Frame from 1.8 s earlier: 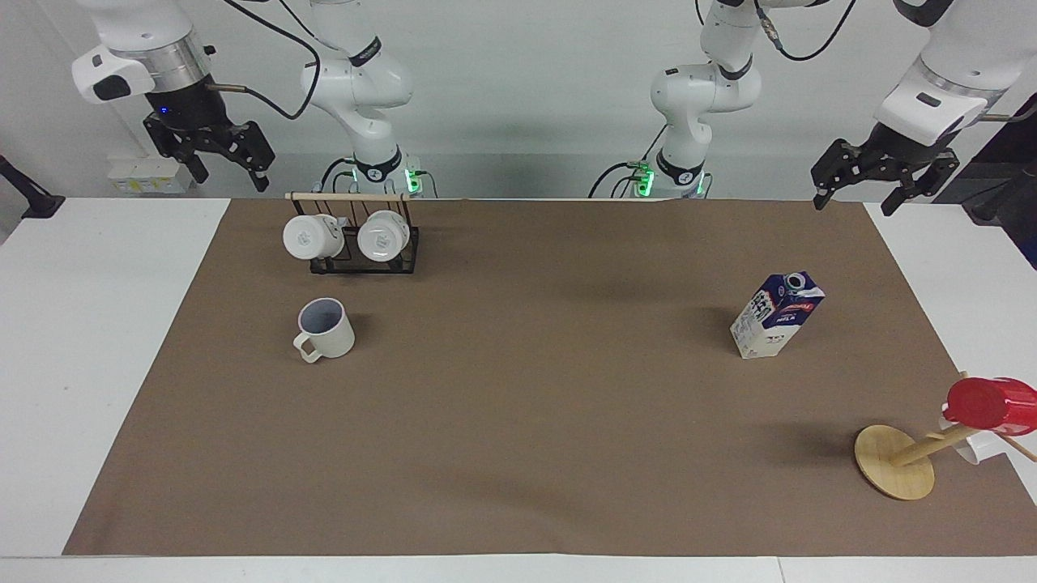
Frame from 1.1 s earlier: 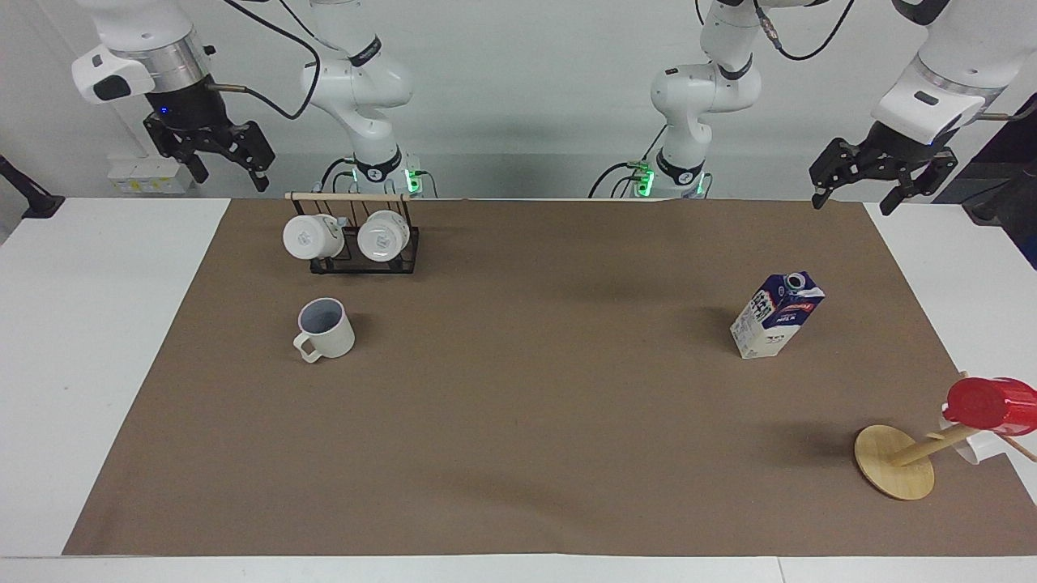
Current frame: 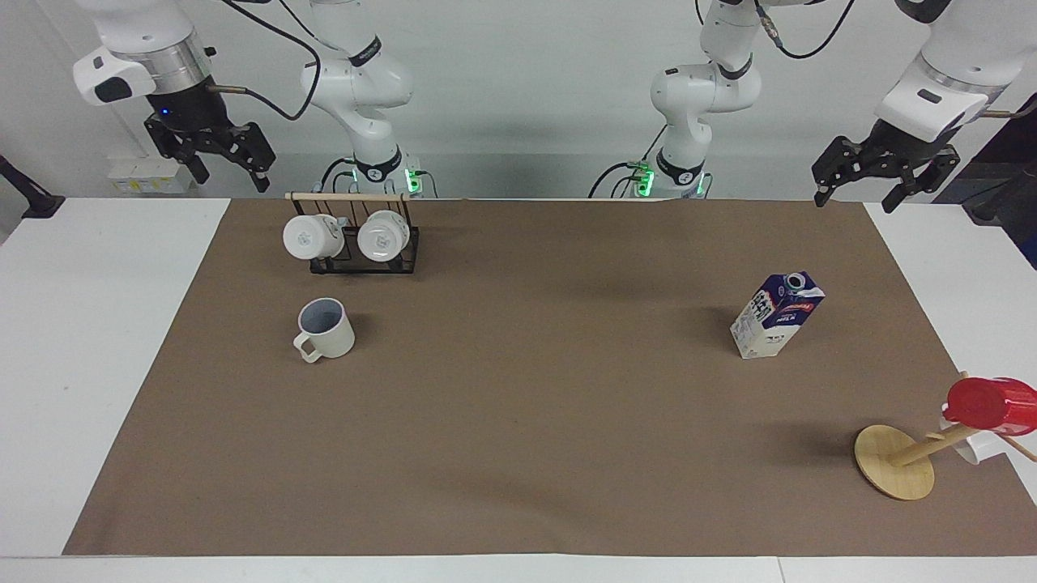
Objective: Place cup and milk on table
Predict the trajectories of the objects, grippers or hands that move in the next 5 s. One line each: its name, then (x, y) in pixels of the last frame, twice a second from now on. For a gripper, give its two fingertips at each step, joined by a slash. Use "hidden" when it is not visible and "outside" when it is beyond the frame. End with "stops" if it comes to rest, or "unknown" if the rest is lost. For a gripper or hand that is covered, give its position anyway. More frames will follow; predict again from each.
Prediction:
robot's right gripper: (205, 180)/(261, 188) (205, 180)/(262, 188) (207, 181)/(263, 189) (225, 208)/(280, 215) (246, 233)/(299, 239) (272, 261)/(324, 265) (292, 291)/(340, 294) (310, 306)/(356, 308) (316, 317)/(361, 318) stops

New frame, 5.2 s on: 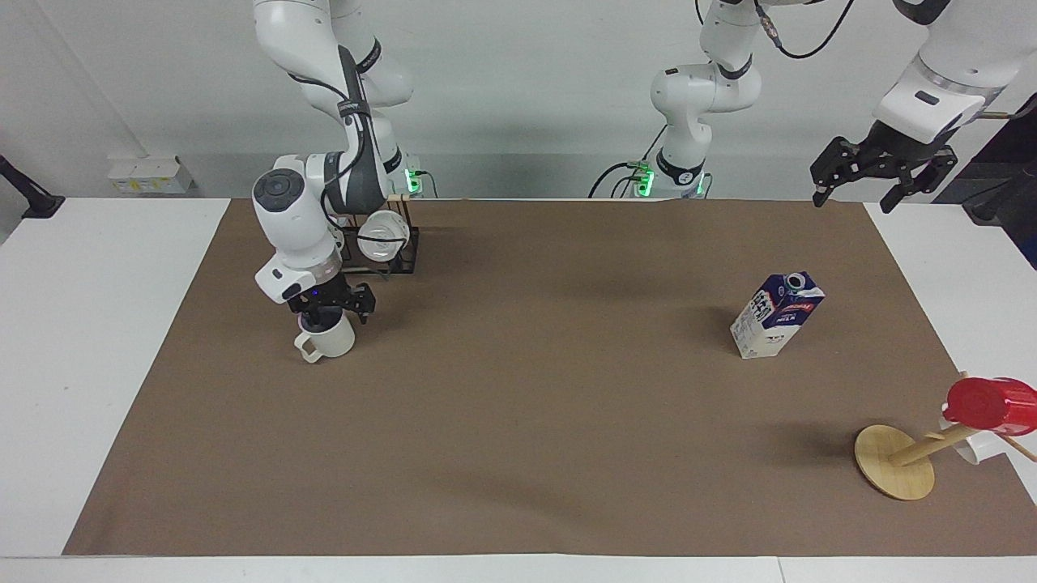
white mug: (324, 329) (324, 329) (323, 327) (320, 324) (328, 316) (393, 301) (462, 292) (497, 300) (518, 311) stops
robot's left gripper: (821, 203)/(884, 207) (821, 201)/(883, 205) (817, 198)/(878, 202) (817, 200)/(878, 204) (799, 235)/(855, 237) (781, 267)/(835, 269) (775, 290)/(824, 292) (766, 306)/(814, 308) (768, 302)/(816, 304) (774, 296)/(817, 297) (784, 298)/(805, 299)
robot's right gripper: (318, 322)/(362, 322) (328, 324)/(360, 323) (344, 325)/(346, 325) (339, 328)/(341, 328) (348, 311)/(350, 312) (415, 297)/(417, 297) (488, 291)/(490, 292) (518, 297)/(520, 297) (541, 310)/(543, 310) stops

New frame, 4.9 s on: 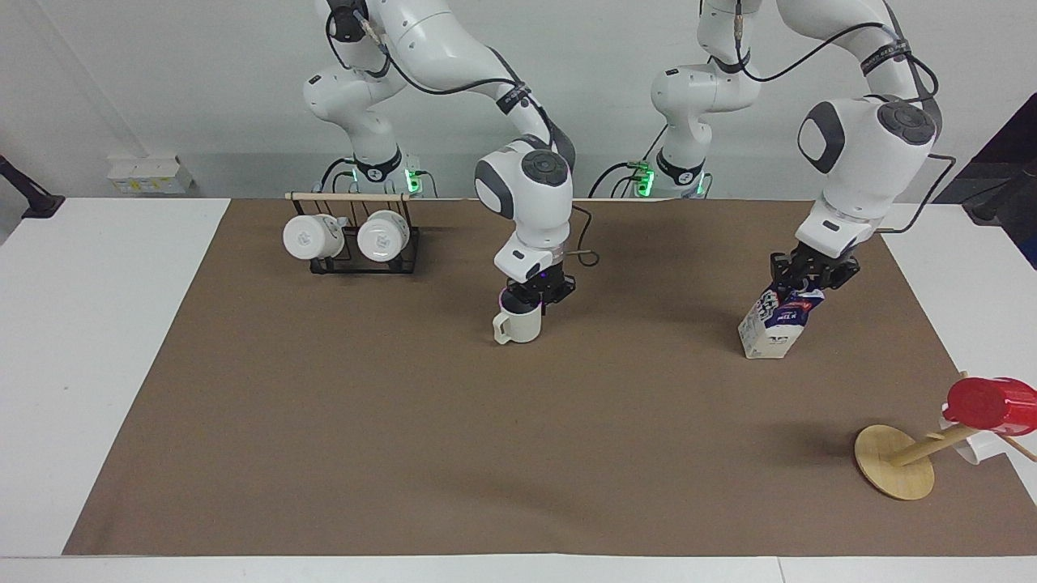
blue and white milk carton: (781, 316) (787, 297) (723, 289) (640, 279) (604, 300) (604, 305) stops
robot's left gripper: (783, 299)/(805, 299) (794, 278)/(816, 278) (728, 267)/(750, 266) (635, 252)/(656, 252) (601, 280)/(621, 279) (600, 288)/(619, 286) (600, 291)/(620, 290) (600, 294)/(621, 292) (604, 263)/(655, 262) (683, 227)/(739, 227) (749, 216)/(806, 217)
robot's right gripper: (538, 314)/(541, 314) (526, 310)/(561, 308) (505, 276)/(553, 275) (443, 250)/(494, 251) (369, 234)/(423, 235) (316, 219)/(370, 225) (271, 208)/(327, 213) (230, 173)/(288, 179) stops

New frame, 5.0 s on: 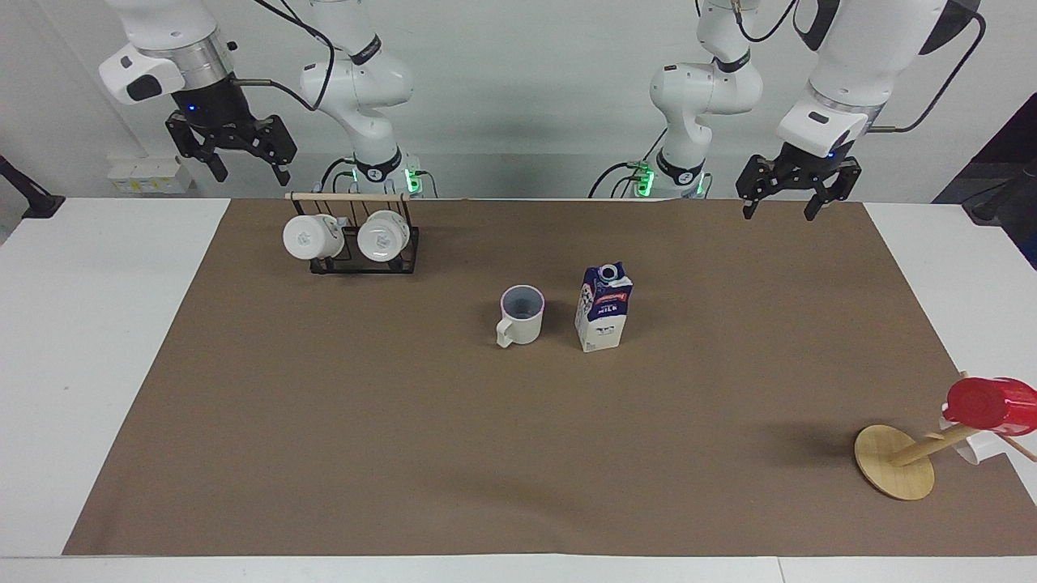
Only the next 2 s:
robot's left gripper: (750, 216)/(808, 216) (757, 199)/(814, 201) (762, 199)/(819, 199) (762, 199)/(819, 199) (774, 199)/(830, 198)

